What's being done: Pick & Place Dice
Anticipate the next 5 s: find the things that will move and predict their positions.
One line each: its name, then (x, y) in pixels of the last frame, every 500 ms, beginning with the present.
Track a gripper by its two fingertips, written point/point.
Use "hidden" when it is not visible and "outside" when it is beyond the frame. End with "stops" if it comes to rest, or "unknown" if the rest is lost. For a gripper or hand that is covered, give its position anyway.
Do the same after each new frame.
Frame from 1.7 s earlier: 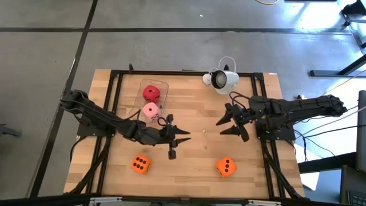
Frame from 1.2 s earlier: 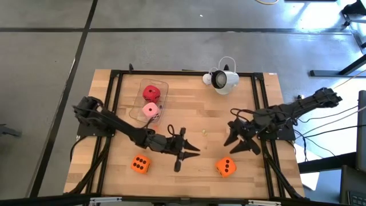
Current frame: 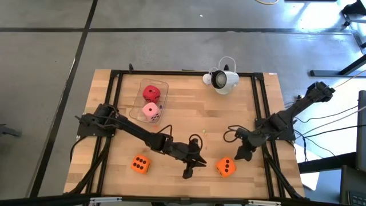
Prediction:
large orange die: (226, 167) (226, 167) (226, 167) (226, 167) (224, 168) (221, 171) (220, 173) (213, 176) (204, 165) (199, 149) (189, 134)
robot's left gripper: (205, 165)/(205, 167) (201, 172)/(200, 174) (199, 173)/(199, 174) (200, 174)/(200, 175) (200, 175)/(200, 175) (200, 176)/(199, 177) (201, 174)/(201, 174) (194, 174)/(194, 175) (190, 165)/(190, 165) (167, 152)/(167, 152) (160, 144)/(160, 144)
robot's right gripper: (235, 159)/(238, 154) (234, 162)/(237, 157) (232, 161)/(236, 156) (231, 163)/(234, 158) (228, 169)/(232, 163) (225, 170)/(226, 166) (224, 171)/(225, 168) (219, 174)/(219, 171) (213, 167)/(212, 163) (209, 149)/(210, 145) (197, 136)/(198, 132)

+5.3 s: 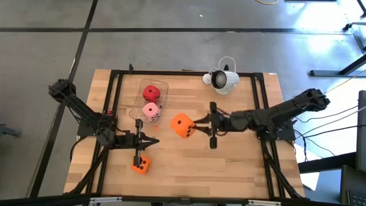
large orange die: (183, 125) (173, 114) (158, 102) (159, 94) (160, 93) (162, 92) (161, 94) (160, 96) stops
robot's left gripper: (158, 141)/(158, 141) (154, 127)/(154, 127) (148, 113)/(148, 113) (150, 109)/(150, 109) stops
robot's right gripper: (192, 127)/(193, 123) (182, 114)/(182, 111) (166, 101)/(166, 98) (165, 93)/(165, 90) (166, 92)/(166, 89) (167, 90)/(168, 88) (166, 94)/(167, 92) (165, 95)/(166, 93) (164, 96)/(165, 93) (164, 97)/(165, 93) (164, 93)/(166, 88)

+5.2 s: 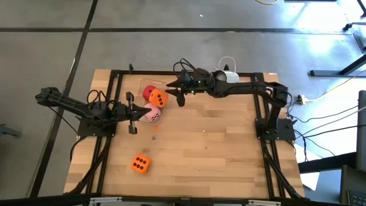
robot's right gripper: (165, 90)/(166, 85) (173, 100)/(173, 95) (185, 112)/(184, 108) (189, 120)/(188, 115) (200, 124)/(200, 119) (202, 130)/(202, 124) (201, 131)/(202, 125) (202, 136)/(204, 131) stops

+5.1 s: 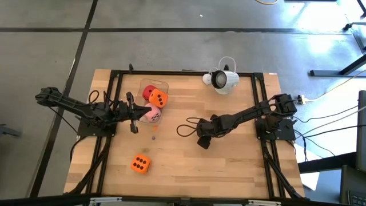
robot's right gripper: (203, 136)/(205, 132) (203, 138)/(206, 133) (204, 140)/(206, 135) (205, 140)/(207, 135) (206, 139)/(207, 137) (196, 137)/(197, 136) (179, 129)/(179, 127) (166, 115)/(167, 113) (158, 109)/(158, 107) (149, 114)/(149, 113) (150, 115)/(151, 113)

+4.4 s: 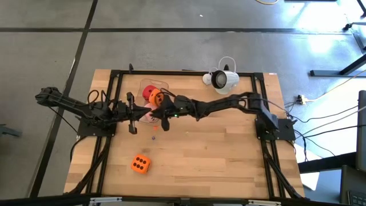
robot's right gripper: (150, 114)/(150, 112) (150, 115)/(150, 113) (150, 117)/(151, 112) (150, 118)/(151, 113) (162, 125)/(162, 119) (172, 130)/(171, 124) (181, 137)/(180, 131) (186, 137)/(185, 132) (188, 135)/(187, 129) (186, 134)/(186, 129) (183, 135)/(182, 130)

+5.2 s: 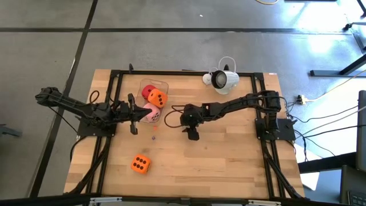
robot's right gripper: (182, 132)/(182, 126) (183, 129)/(182, 123) (184, 130)/(183, 124) (185, 129)/(184, 127) (174, 130)/(174, 128) (166, 119)/(166, 117) (161, 110)/(161, 108) (150, 109)/(150, 108) (153, 110)/(154, 108) (155, 115)/(156, 110) (155, 117)/(155, 112)

